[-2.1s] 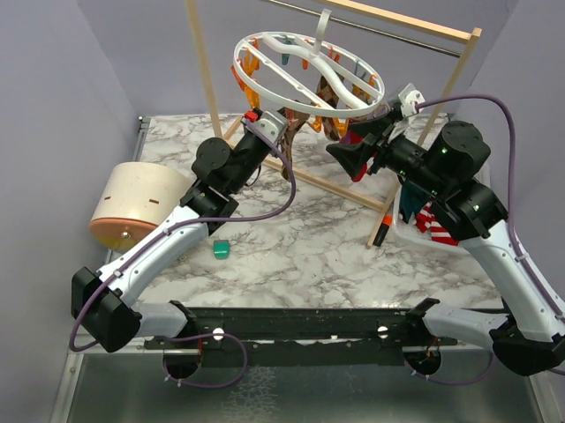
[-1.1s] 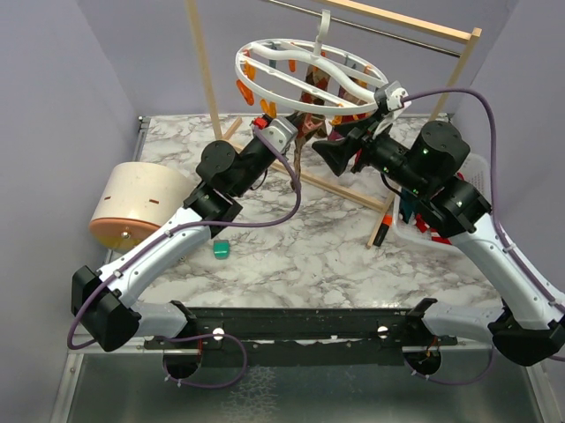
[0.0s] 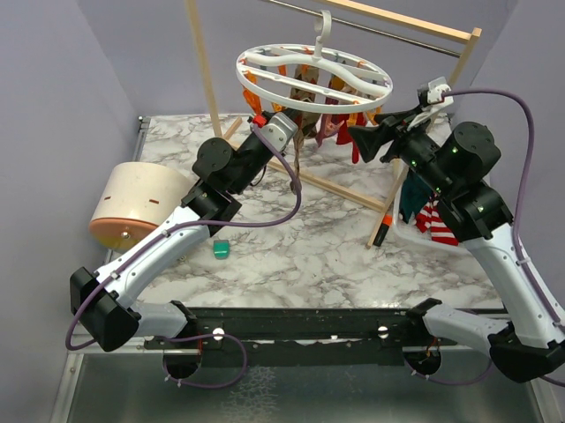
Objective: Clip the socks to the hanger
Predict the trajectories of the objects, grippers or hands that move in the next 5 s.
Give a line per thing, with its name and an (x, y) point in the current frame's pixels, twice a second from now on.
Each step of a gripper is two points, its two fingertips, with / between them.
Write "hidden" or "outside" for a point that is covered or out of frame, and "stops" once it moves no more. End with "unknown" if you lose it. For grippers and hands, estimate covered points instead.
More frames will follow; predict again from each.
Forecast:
robot's right gripper: (349, 127)/(373, 116) (339, 126)/(359, 113) (334, 127)/(352, 114) (335, 126)/(352, 113) (332, 129)/(347, 115) (328, 128)/(345, 114) (330, 134)/(348, 119) (330, 129)/(348, 113) (331, 124)/(345, 112) (333, 118)/(342, 110) (334, 117)/(341, 111)

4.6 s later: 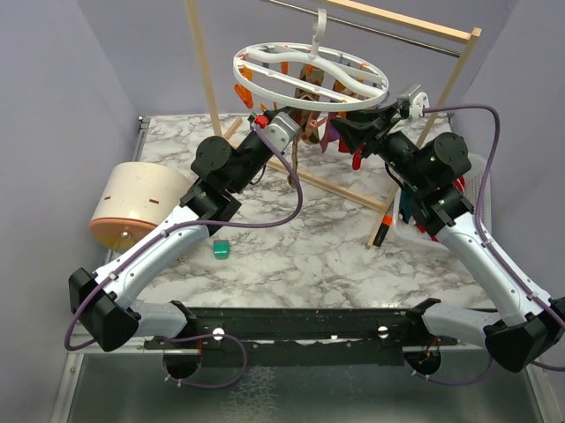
brown argyle sock: (298, 146) (298, 148) (296, 162) (306, 164) (321, 165) (328, 163) stops
dark brown argyle sock: (308, 101) (306, 100) (302, 97) (284, 95) stops
red sock: (353, 130) (350, 130) (351, 125) (339, 115) stops
robot's left gripper: (298, 101)/(298, 101) (298, 108)/(298, 108) (294, 133)/(294, 133) (307, 137)/(307, 137) (322, 139)/(322, 139) (329, 133)/(329, 133) (330, 132)/(330, 132) (331, 133)/(331, 133) (330, 132)/(330, 132) (332, 129)/(332, 129) (331, 136)/(331, 136)
robot's right gripper: (333, 117)/(342, 110) (334, 117)/(341, 111) (342, 109)/(349, 106) (348, 108)/(355, 106) stops

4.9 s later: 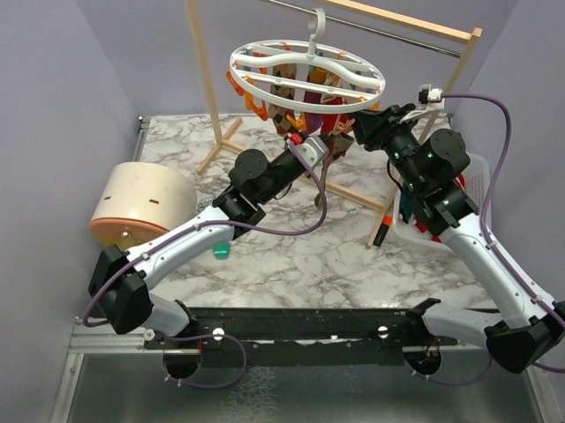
brown argyle sock: (331, 163) (328, 165) (330, 161) (329, 159) (327, 158) (323, 157) (324, 157) (333, 159) (311, 161) (288, 158) (273, 152)
dark brown argyle sock: (282, 96) (283, 96) (282, 95) (281, 95) (281, 95) (283, 95) (284, 96) (299, 95) (310, 93) (322, 93) (337, 95)
red sock: (336, 117) (337, 118) (336, 118) (335, 118) (335, 118) (335, 118) (335, 117) (349, 129) (353, 138) (350, 144) (347, 152)
robot's left gripper: (331, 133)/(331, 133) (329, 137)/(329, 137) (329, 132)/(329, 132) (329, 130)/(329, 130) (329, 129)/(329, 129) (328, 125)/(328, 125) (328, 124)/(328, 124) (321, 123)/(330, 133) (295, 135)/(322, 162) (249, 170)/(282, 190) (246, 179)/(279, 195)
robot's right gripper: (351, 109)/(358, 109) (351, 110)/(357, 109) (350, 111)/(357, 110) (349, 112)/(356, 112) (349, 113)/(355, 112) (348, 112)/(355, 112) (345, 114)/(354, 113) (345, 122)/(371, 119) (361, 157)/(388, 145) (364, 180)/(393, 177) (395, 188)/(426, 199)

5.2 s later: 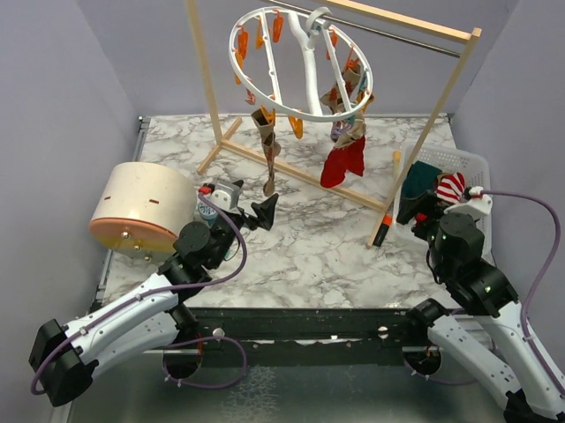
white round clip hanger: (301, 67) (301, 67) (302, 67) (302, 69) (301, 70) (302, 72) (303, 74) (304, 75) (306, 77) stops
brown argyle sock: (267, 150) (270, 150) (273, 151) (282, 154) (291, 157) (302, 160) (314, 163) (323, 163) (333, 163) (340, 159) (350, 155)
dark brown argyle sock: (342, 95) (343, 95) (343, 95) (336, 94) (329, 93) (321, 94) (313, 95) (307, 96) (300, 98) (293, 98) (286, 100)
red sock: (346, 154) (347, 155) (349, 155) (351, 152) (354, 149) (353, 145) (352, 140) (351, 135) (350, 129) (344, 119) (338, 110)
robot's left gripper: (244, 180)/(277, 193) (250, 182)/(281, 192) (246, 182)/(278, 192) (246, 182)/(278, 191) (249, 184)/(281, 194) (256, 188)/(287, 198) (254, 185)/(285, 196) (258, 188)/(289, 199) stops
robot's right gripper: (405, 198)/(433, 213) (401, 217)/(424, 237) (406, 210)/(425, 229) (440, 197)/(452, 220) (423, 184)/(433, 197) (415, 184)/(423, 196) (439, 155)/(447, 164) (448, 168)/(457, 177) (441, 173)/(447, 179) (444, 164)/(453, 173) (435, 170)/(441, 177)

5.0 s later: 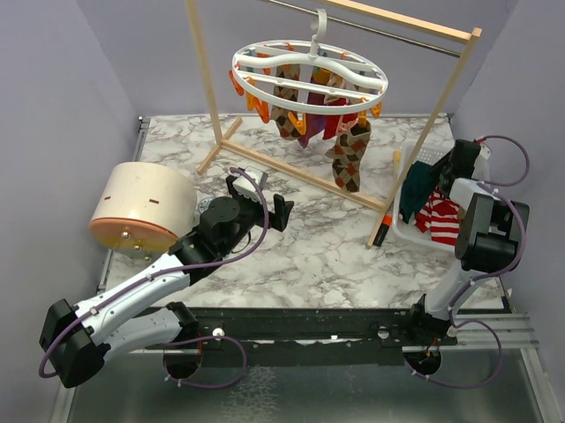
brown argyle sock: (350, 155) (349, 156) (347, 157) (342, 159) (337, 161) (332, 162) (328, 163) (323, 163) (318, 163) (314, 163) (309, 162)
dark brown argyle sock: (286, 100) (286, 99) (288, 99) (292, 98) (297, 96) (299, 97) (303, 96) (306, 96) (310, 96) (313, 95) (317, 95)
red sock: (338, 110) (338, 111) (340, 112) (343, 116) (346, 122) (348, 127) (349, 130) (350, 134) (351, 137) (352, 140) (353, 142)
dark green sock: (418, 189) (426, 180) (440, 164) (439, 169) (428, 183) (424, 187) (425, 186) (429, 182) (445, 169) (461, 157) (416, 179)
robot's left gripper: (262, 188)/(293, 201) (263, 189)/(293, 202) (258, 185)/(289, 197) (256, 181)/(287, 192) (259, 184)/(290, 195) (261, 185)/(292, 197) (264, 187)/(294, 199) (264, 187)/(294, 199) (263, 187)/(293, 199) (256, 183)/(287, 194) (272, 181)/(297, 207)
robot's right gripper: (435, 170)/(441, 177) (435, 178)/(441, 184) (460, 158)/(460, 158) (448, 185)/(448, 185) (437, 195)/(437, 196) (432, 195)/(443, 207) (432, 173)/(444, 188) (422, 183)/(431, 196) (437, 173)/(437, 173) (473, 139)/(473, 139) (409, 178)/(409, 178)

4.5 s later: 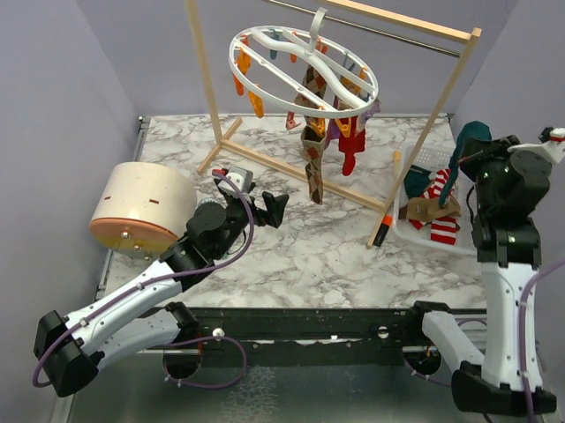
brown argyle sock: (314, 163) (309, 162) (304, 160) (300, 160) (296, 159) (291, 158) (287, 157) (283, 156) (281, 155) stops
dark brown argyle sock: (313, 95) (317, 95) (320, 95) (324, 95) (328, 95) (330, 96) (333, 97) (335, 97) (337, 98) stops
red sock: (352, 140) (353, 142) (354, 143) (354, 146) (355, 148) (354, 149) (353, 151) (352, 152) stops
dark green sock: (463, 156) (419, 178) (380, 197) (364, 197) (347, 196) (319, 218) (283, 244) (280, 206) (275, 201) (285, 204) (311, 213)
robot's left gripper: (256, 183)/(287, 194) (268, 180)/(294, 204) (308, 177)/(317, 222) (326, 179)/(328, 226) (333, 189)/(331, 237) (336, 227)/(336, 228) (290, 225)/(290, 225) (269, 186)/(269, 186) (275, 179)/(275, 179) (270, 178)/(270, 178) (263, 176)/(263, 176)
robot's right gripper: (471, 139)/(471, 139) (416, 174)/(416, 174) (392, 192)/(392, 192) (384, 190)/(384, 190) (369, 183)/(369, 183) (354, 177)/(354, 177) (347, 209)/(353, 181) (342, 205)/(353, 182) (315, 207)/(324, 183) (296, 203)/(298, 187) (292, 201)/(292, 201)

